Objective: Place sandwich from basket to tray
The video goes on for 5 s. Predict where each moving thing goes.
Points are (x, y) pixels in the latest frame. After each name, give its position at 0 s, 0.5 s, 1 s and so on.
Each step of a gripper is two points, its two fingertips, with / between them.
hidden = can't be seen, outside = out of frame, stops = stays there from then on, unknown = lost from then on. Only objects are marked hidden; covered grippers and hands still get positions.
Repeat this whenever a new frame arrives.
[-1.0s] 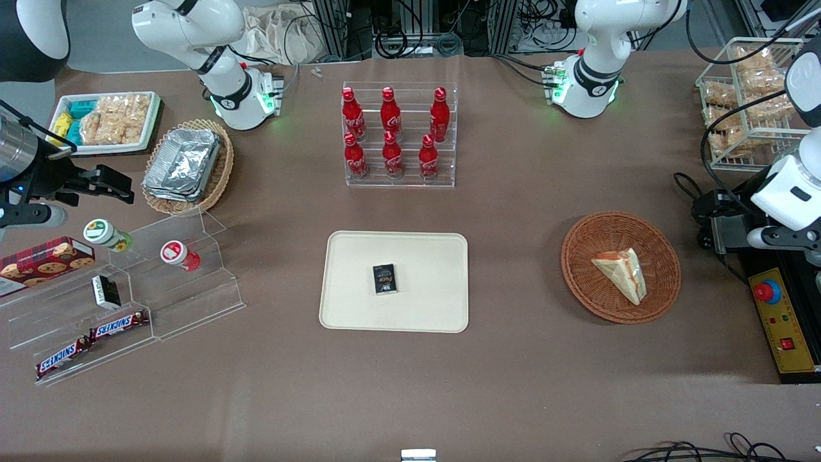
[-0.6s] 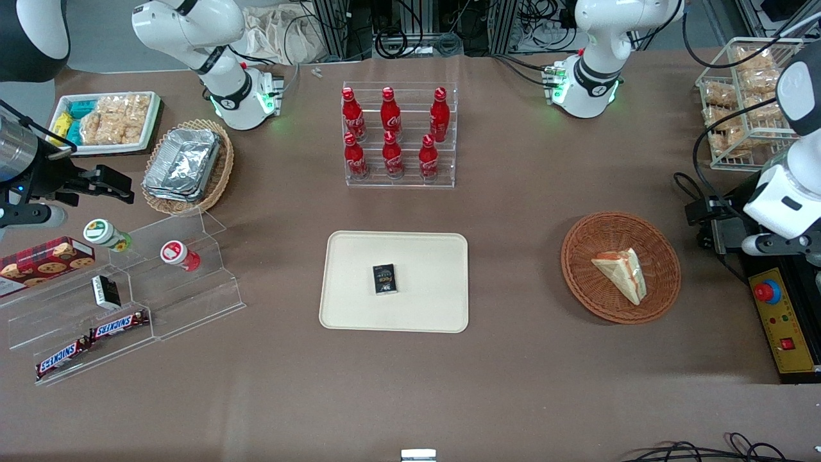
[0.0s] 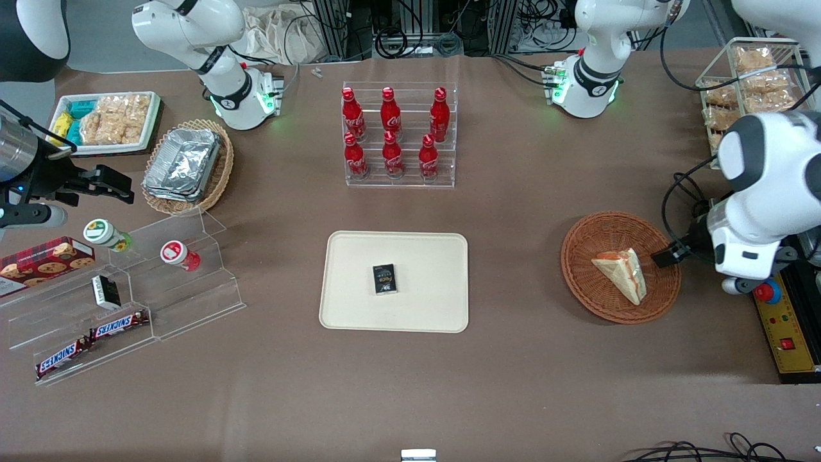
wrapped triangular sandwich: (622, 273) (622, 273) (622, 273) (622, 273) (621, 276) (634, 275) (637, 270) (542, 272) hidden hidden hidden
gripper: (661, 265)/(693, 243) (632, 275)/(658, 251) (623, 271)/(649, 248) (617, 273)/(641, 252) (620, 283)/(631, 270) (630, 283)/(638, 273) (653, 266)/(660, 261) (528, 265)/(535, 263) (461, 260)/(468, 259) (452, 267)/(458, 266) (447, 276)/(459, 273)

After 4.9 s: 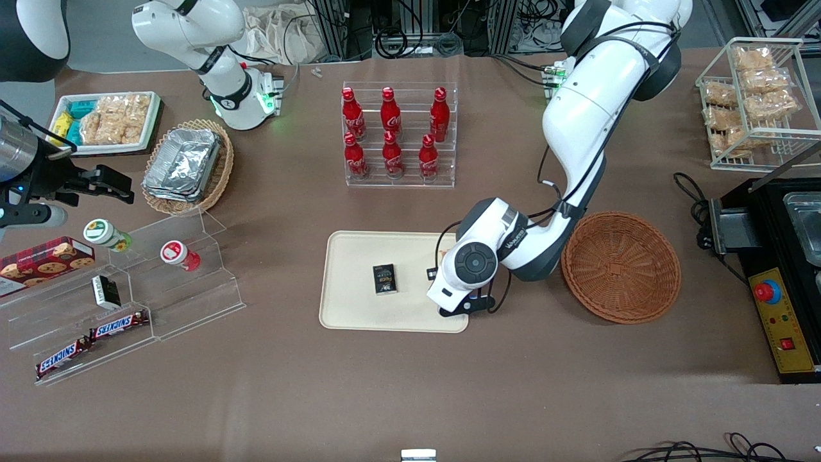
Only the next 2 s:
gripper: (447, 275)/(459, 272) (438, 281)/(466, 274) (461, 286)/(499, 274) (563, 269)/(606, 251) (643, 235)/(687, 220)

